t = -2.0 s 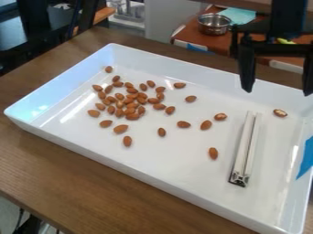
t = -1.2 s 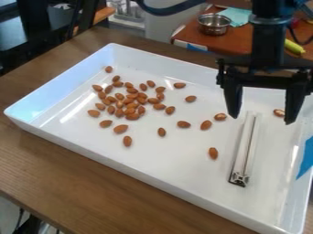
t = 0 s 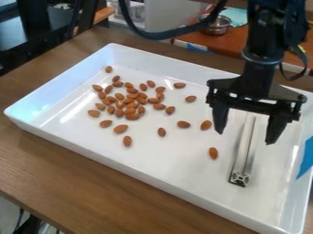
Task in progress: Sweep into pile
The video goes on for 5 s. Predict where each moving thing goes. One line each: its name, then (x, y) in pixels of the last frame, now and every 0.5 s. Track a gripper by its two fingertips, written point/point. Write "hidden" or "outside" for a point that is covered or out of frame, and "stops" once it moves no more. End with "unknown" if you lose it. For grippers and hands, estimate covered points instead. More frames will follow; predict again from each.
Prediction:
silver metal bar: (246, 149) (246, 149) (236, 146) (211, 141) (186, 135) (134, 126) (82, 116) (112, 100) (179, 91) (220, 103) (246, 116)
brown almonds: (141, 104) (141, 104) (140, 104) (139, 104) (137, 104) (123, 102) (108, 100) (101, 102) stops
black robot gripper: (220, 134)/(268, 145) (218, 144)/(265, 155) (211, 149)/(252, 159) (191, 146)/(222, 155) (171, 144)/(192, 151) (117, 135)/(136, 142) (64, 126)/(81, 133) (95, 111)/(113, 117) (163, 104)/(184, 108) (205, 117)/(227, 122) (231, 131)/(254, 135)

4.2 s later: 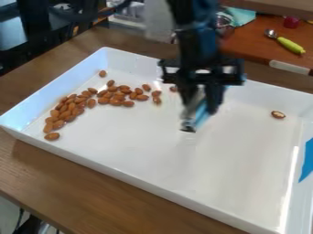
silver metal bar: (205, 96) (230, 109) (256, 121) (281, 134) (279, 130) (251, 122) (202, 112) (164, 104) (127, 96) (121, 87) (137, 77)
brown almonds: (100, 103) (100, 103) (100, 103) (100, 103) (100, 103) (100, 102) (95, 102) (87, 101) (79, 101) (75, 101) (74, 101)
black robot gripper: (190, 109)/(212, 114) (215, 123)/(238, 127) (241, 136)/(264, 141) (266, 149)/(290, 154) (265, 147)/(288, 151) (237, 137)/(259, 141) (188, 123)/(209, 128) (151, 113)/(170, 117) (113, 103)/(132, 107) (107, 94)/(126, 97) (122, 85)/(142, 88)

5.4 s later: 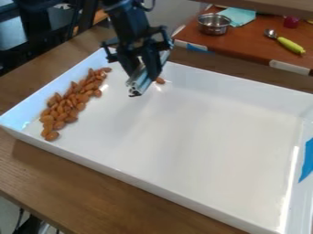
silver metal bar: (150, 69) (161, 88) (167, 98) (159, 96) (144, 92) (126, 88) (114, 89) (96, 100) (83, 109) (88, 115) (126, 108)
brown almonds: (72, 101) (72, 101) (72, 101) (72, 101) (73, 100) (73, 99) (73, 100) (68, 104) (62, 108) stops
black robot gripper: (134, 78)/(154, 81) (147, 96)/(166, 100) (154, 107)/(173, 110) (146, 104)/(165, 107) (133, 100)/(152, 102) (117, 97)/(136, 97) (105, 98)/(124, 97) (86, 111)/(107, 109) (73, 121)/(95, 119) (78, 128)/(100, 127) (114, 120)/(137, 122)

